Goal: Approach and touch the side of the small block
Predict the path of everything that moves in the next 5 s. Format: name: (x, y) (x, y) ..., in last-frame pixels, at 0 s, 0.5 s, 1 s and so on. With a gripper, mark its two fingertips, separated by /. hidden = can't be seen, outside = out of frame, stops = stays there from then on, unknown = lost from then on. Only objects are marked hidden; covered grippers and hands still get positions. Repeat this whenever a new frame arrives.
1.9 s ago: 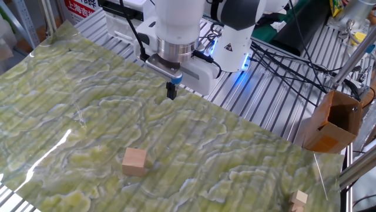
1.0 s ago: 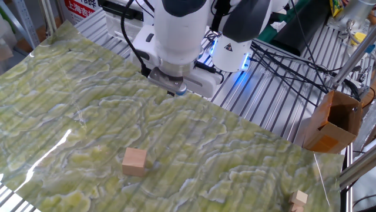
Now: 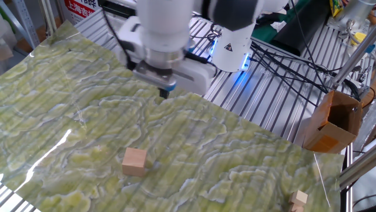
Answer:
gripper: (164, 96)/(164, 96) (144, 97)/(144, 97) (138, 102)/(138, 102) (137, 102)/(137, 102) (138, 101)/(138, 101) (128, 102)/(128, 102) (121, 111)/(121, 111) (116, 121)/(116, 121) (116, 127)/(116, 127) stops

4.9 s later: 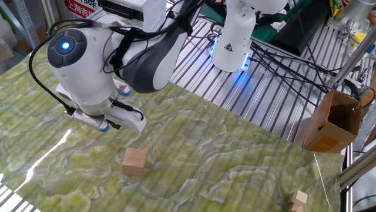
gripper: (116, 126)/(116, 126) (116, 127)/(116, 127) (108, 136)/(108, 136) (103, 149)/(103, 149) (108, 155)/(108, 155) (112, 155)/(112, 155) (124, 156)/(124, 156) (125, 156)/(125, 156) (123, 155)/(123, 155) (122, 154)/(122, 154) (120, 152)/(120, 152)

